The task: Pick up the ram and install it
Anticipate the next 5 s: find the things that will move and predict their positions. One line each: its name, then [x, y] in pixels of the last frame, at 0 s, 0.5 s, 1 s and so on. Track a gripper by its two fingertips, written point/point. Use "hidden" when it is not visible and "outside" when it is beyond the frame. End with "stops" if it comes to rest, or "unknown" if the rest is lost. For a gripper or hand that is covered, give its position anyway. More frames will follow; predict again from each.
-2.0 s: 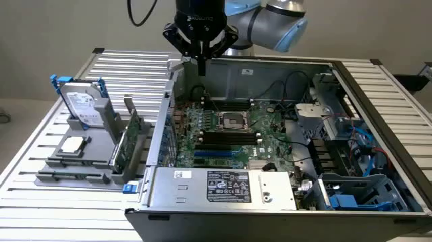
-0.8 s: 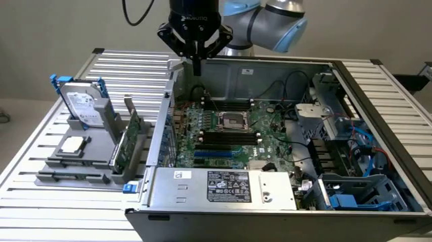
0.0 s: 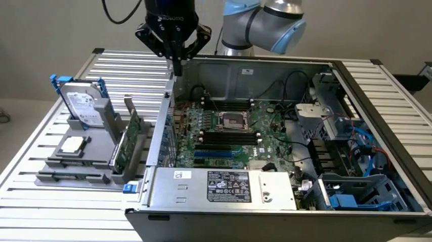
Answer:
gripper: [181, 73]/[180, 73] [169, 73]/[169, 73] [157, 73]/[157, 73] [146, 74]/[145, 74] [134, 75]/[134, 75] [123, 77]/[122, 77] [111, 80]/[111, 80] [101, 83]/[101, 83] [92, 88]/[92, 88] [85, 94]/[85, 93] [79, 99]/[78, 99]

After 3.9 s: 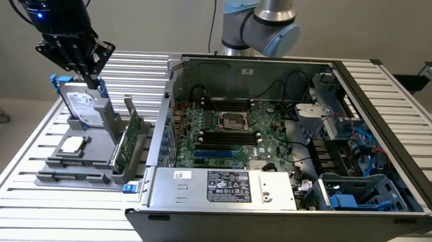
gripper: [94, 87]/[93, 87] [87, 92]/[86, 92] [80, 98]/[80, 98] [73, 103]/[72, 103] [65, 106]/[65, 106] [58, 109]/[58, 109] stops

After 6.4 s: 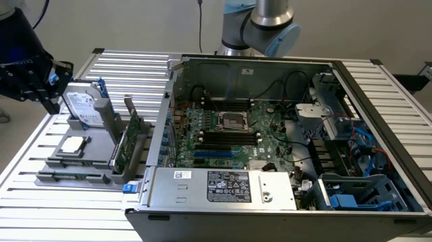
gripper: [55, 111]/[55, 111] [55, 111]/[55, 112] [55, 112]/[55, 112] [55, 113]/[55, 113] [55, 114]/[55, 114] [55, 115]/[55, 115] [55, 116]/[55, 117] [56, 118]/[55, 118] [56, 119]/[56, 119] stops

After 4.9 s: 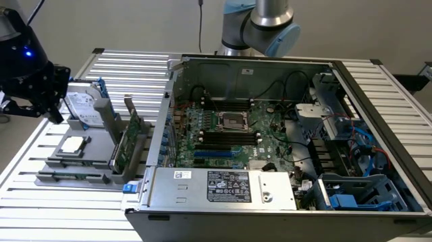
gripper: [57, 121]/[56, 121] [57, 122]/[56, 122] [57, 122]/[57, 122] [57, 123]/[57, 123] [57, 123]/[57, 123] [59, 120]/[54, 128] [59, 126]/[52, 137] [58, 134]/[52, 145] [60, 138]/[53, 150] [62, 142]/[55, 153] [64, 145]/[58, 156]

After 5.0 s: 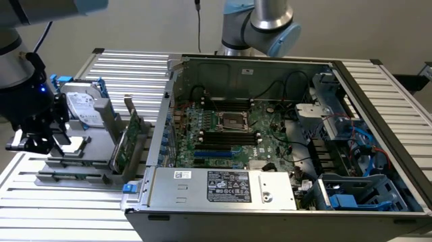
gripper: [64, 145]/[58, 156] [66, 149]/[60, 160] [68, 152]/[62, 163] [69, 155]/[63, 167] [71, 159]/[65, 170] [72, 162]/[66, 173] [73, 165]/[68, 176] [75, 168]/[69, 179] [76, 170]/[71, 181] [78, 172]/[73, 183] [77, 175]/[74, 182]

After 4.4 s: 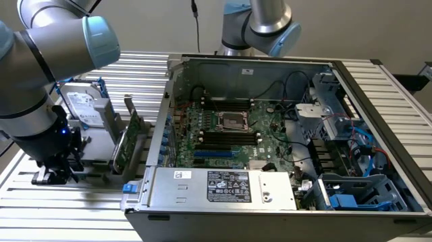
green RAM stick: [72, 176] [72, 176] [70, 175] [67, 171] [63, 167] [60, 164] [57, 160] [58, 153] [60, 145] [62, 138] [66, 129]
gripper: [78, 172]/[73, 183] [78, 174]/[74, 183] [76, 178]/[75, 179] [76, 177]/[75, 179] [72, 173]/[72, 174] [68, 167]/[67, 169] [63, 161]/[62, 163] [61, 155]/[60, 156] [63, 147]/[62, 149] [67, 138]/[66, 140] [72, 130]/[71, 132]

